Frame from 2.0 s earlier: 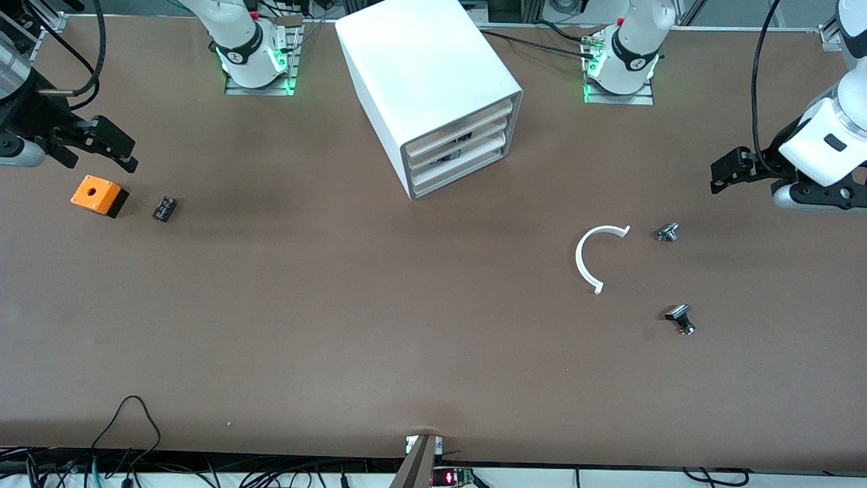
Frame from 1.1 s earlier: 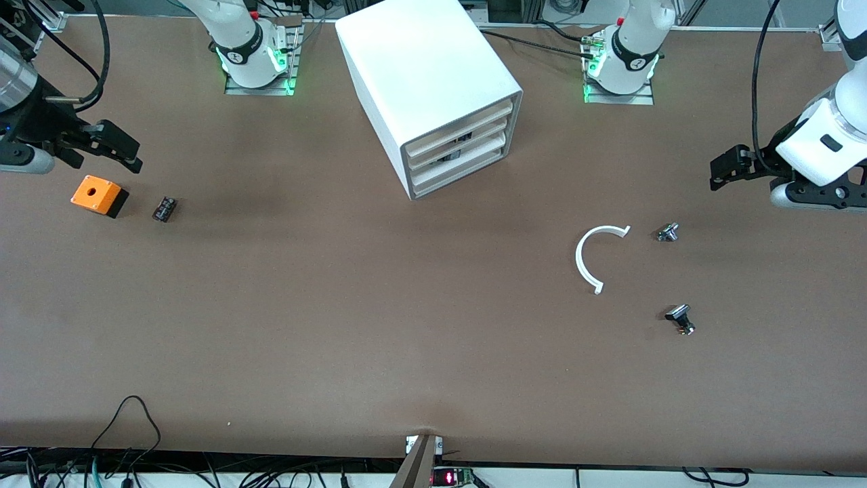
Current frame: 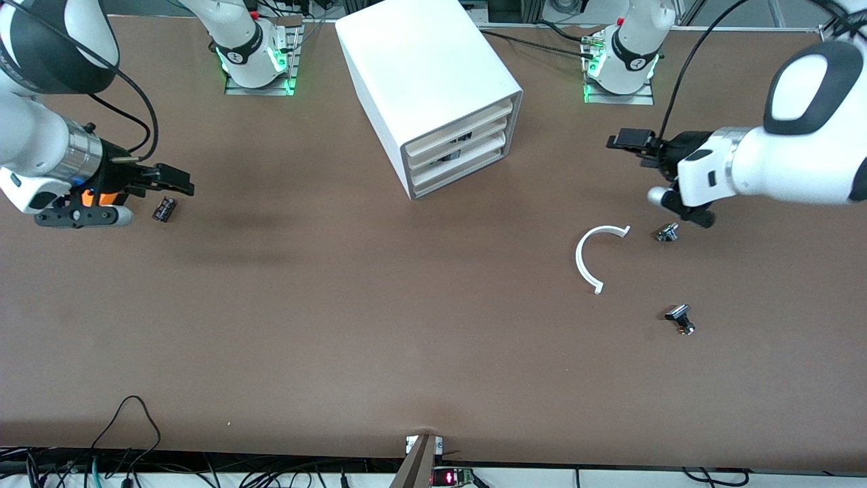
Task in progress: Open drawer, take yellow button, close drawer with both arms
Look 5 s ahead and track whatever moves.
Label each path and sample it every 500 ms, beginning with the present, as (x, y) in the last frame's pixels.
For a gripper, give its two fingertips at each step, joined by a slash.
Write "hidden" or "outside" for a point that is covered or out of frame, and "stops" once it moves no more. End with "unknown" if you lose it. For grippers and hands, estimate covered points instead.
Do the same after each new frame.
white cabinet drawer: (444, 92) (444, 92) (444, 92) (444, 92) (444, 92) (444, 92) (447, 98) (466, 134) (477, 156) stops
yellow button with black body: hidden hidden hidden hidden hidden hidden hidden (470, 150) (482, 178) stops
robot's left gripper: (608, 142)/(638, 160) (550, 141)/(558, 163) (507, 128)/(509, 144) (501, 118)/(502, 134) (489, 114)/(491, 127) (478, 109)/(478, 119) (478, 111)/(478, 114) (503, 149)/(503, 151) (511, 175)/(510, 182) (525, 174)/(532, 196) (565, 180)/(590, 202)
robot's right gripper: (146, 193)/(191, 191) (175, 203)/(219, 203) (203, 199)/(246, 203) (236, 188)/(279, 198) (264, 189)/(306, 204) (284, 190)/(325, 209) (304, 190)/(343, 212) (352, 186)/(385, 216) (409, 174)/(434, 208) (460, 166)/(479, 202) (476, 164)/(492, 199)

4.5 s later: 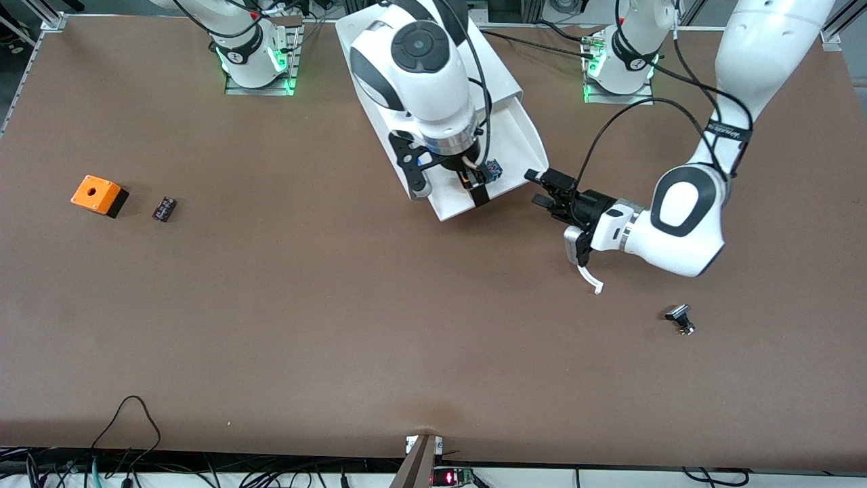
white cabinet drawer: (477, 156) (477, 156) (477, 156) (477, 156) (477, 156) (477, 156) (474, 150) (470, 143) (466, 136) (455, 117) (449, 105)
yellow button with black body: (482, 178) (482, 179) (481, 180) (473, 183) (424, 194) (332, 231) (277, 248) (238, 257) (198, 266) stops
robot's left gripper: (525, 175)/(531, 196) (564, 180)/(589, 202) (607, 201)/(647, 218) (599, 186)/(642, 195) (574, 190)/(618, 188) (585, 228)/(625, 227) (518, 233)/(556, 221) (497, 204)/(534, 190) (480, 184)/(516, 169) (464, 165)/(500, 152) (455, 152)/(491, 139)
robot's right gripper: (460, 166)/(478, 202) (476, 165)/(492, 199) (484, 171)/(494, 192) (485, 172)/(492, 187) (436, 177)/(449, 190) (328, 214)/(347, 221) (248, 249)/(267, 250) (209, 258)/(227, 258) (185, 263)/(201, 263) (185, 264)/(201, 265) (178, 267)/(209, 268)

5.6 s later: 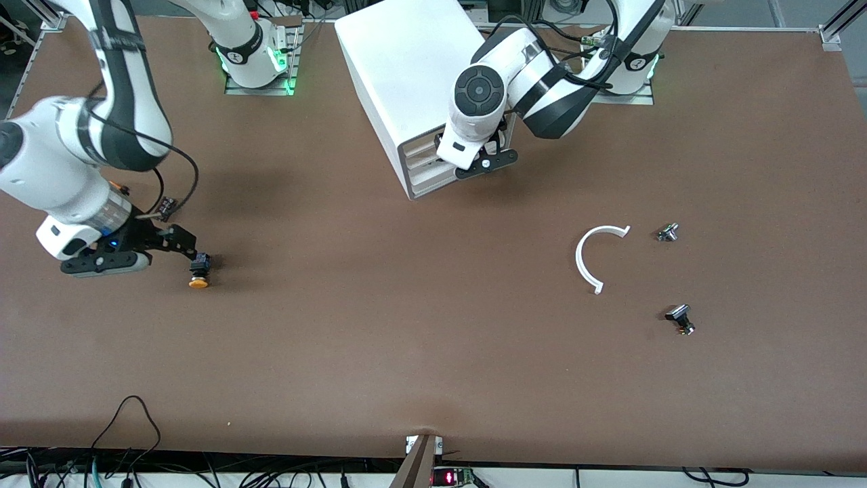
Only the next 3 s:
robot's left gripper: (450, 146)/(487, 133) (454, 149)/(490, 136) (523, 180)/(566, 168) (591, 194)/(640, 192) (679, 183)/(735, 191) (707, 190)/(764, 197) (711, 181)/(765, 185)
robot's right gripper: (151, 261)/(192, 256) (121, 229)/(166, 224) (107, 195)/(154, 196) (111, 166)/(161, 172) (102, 162)/(152, 168) (94, 154)/(148, 158) (95, 145)/(148, 149)

